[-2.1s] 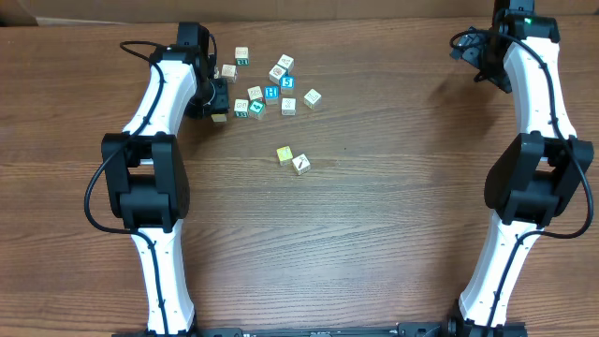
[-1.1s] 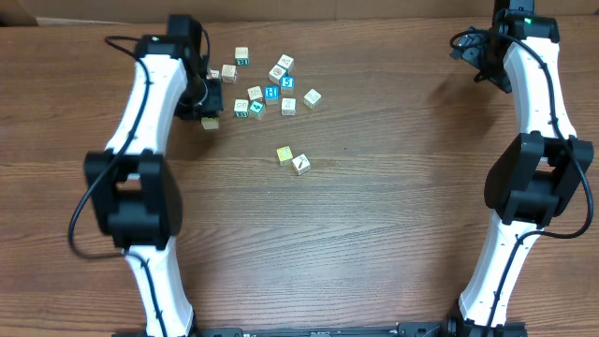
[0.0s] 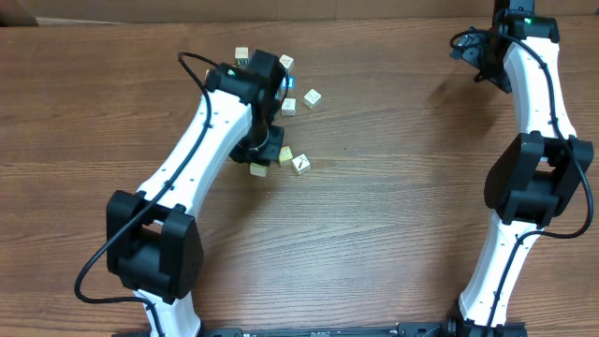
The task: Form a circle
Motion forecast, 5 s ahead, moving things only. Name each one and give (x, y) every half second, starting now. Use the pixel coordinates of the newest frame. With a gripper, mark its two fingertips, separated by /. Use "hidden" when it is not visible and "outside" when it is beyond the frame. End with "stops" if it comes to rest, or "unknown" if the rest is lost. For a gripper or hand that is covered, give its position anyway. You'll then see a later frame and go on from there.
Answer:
yellow-topped wooden block: (259, 168) (268, 176) hidden hidden hidden hidden hidden hidden hidden (277, 172) (277, 172)
robot's left gripper: (255, 162)/(264, 163) (265, 173)/(272, 176) (269, 168)/(275, 173) (274, 168)/(280, 173) (270, 167)/(283, 180) (272, 171)/(279, 179) (269, 167)/(277, 176) (266, 163)/(279, 178) (267, 139)/(286, 150) (255, 160)/(260, 159) (256, 171)/(270, 164)

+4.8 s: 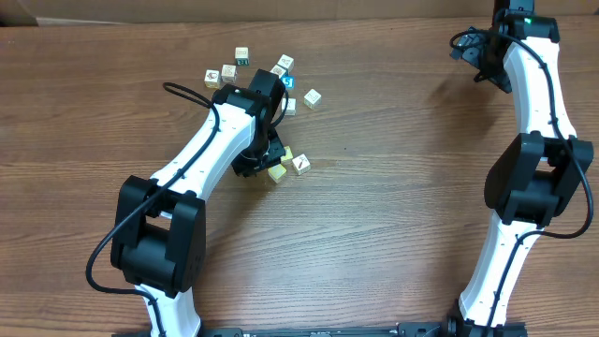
robot's left gripper: (255, 170)/(268, 164) (267, 171)/(283, 164) (264, 174)/(284, 166) (267, 174)/(283, 167) (268, 174)/(281, 169) stops

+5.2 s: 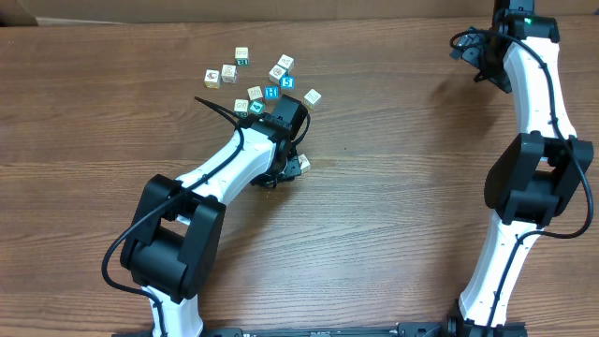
robot's left gripper: (270, 175)/(280, 173) (268, 176)/(281, 174) (267, 176)/(282, 173) (259, 175)/(290, 169) (239, 77)/(276, 71) (203, 61)/(223, 55) (223, 88)/(239, 84) (228, 99)/(245, 97) (230, 104)/(243, 102) (231, 104)/(242, 103) (231, 108)/(240, 107)

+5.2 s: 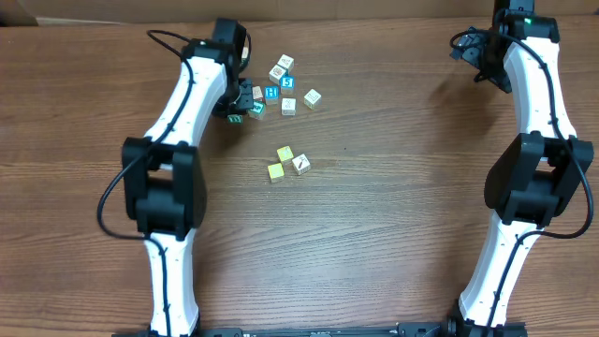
white block with green side: (235, 115) (224, 130) hidden hidden hidden hidden hidden hidden hidden hidden hidden
robot's left gripper: (228, 107)/(237, 107) (207, 116)/(215, 113) (261, 157)/(269, 155) (294, 183)/(301, 181) (288, 187)/(295, 185) (290, 186)/(296, 184) (285, 189)/(300, 184) (285, 192)/(296, 189) (285, 188)/(295, 185) stops

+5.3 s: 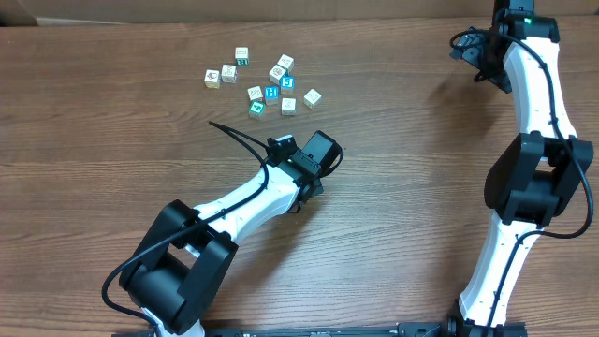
robot's left gripper: (286, 185)/(296, 181) (286, 184)/(296, 181) (283, 185)/(300, 179) (288, 152)/(310, 146) (214, 135)/(248, 119) (161, 143)/(204, 123) (131, 154)/(160, 136) (133, 170)/(171, 146) stops

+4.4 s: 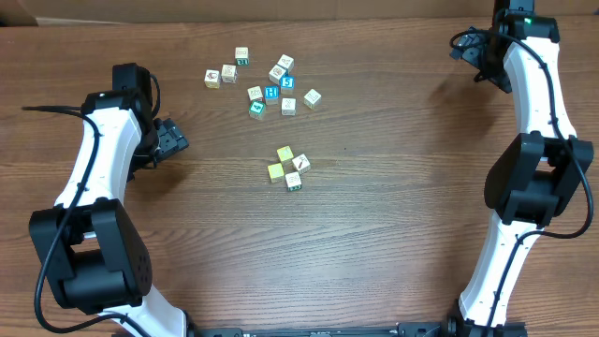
robot's left gripper: (133, 171)/(172, 147) (133, 170)/(172, 146) (133, 170)/(172, 146) (133, 170)/(172, 146) (133, 170)/(172, 146) (117, 158)/(159, 129) (95, 156)/(140, 122) (116, 185)/(146, 160) (138, 133)/(174, 110) (147, 175)/(182, 159) (147, 197)/(182, 179)

